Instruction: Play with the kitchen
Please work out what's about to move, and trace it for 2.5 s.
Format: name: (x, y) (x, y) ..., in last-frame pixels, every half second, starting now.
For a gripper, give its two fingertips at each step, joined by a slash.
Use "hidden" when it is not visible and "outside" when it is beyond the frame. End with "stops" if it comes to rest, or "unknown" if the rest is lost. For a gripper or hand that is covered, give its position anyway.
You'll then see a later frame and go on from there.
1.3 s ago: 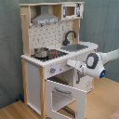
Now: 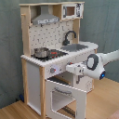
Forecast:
gripper: (68, 65)/(68, 65) (69, 65)/(69, 65) (68, 64)/(69, 64) (65, 66)/(72, 63) (65, 66)/(71, 64) (66, 65)/(72, 64)

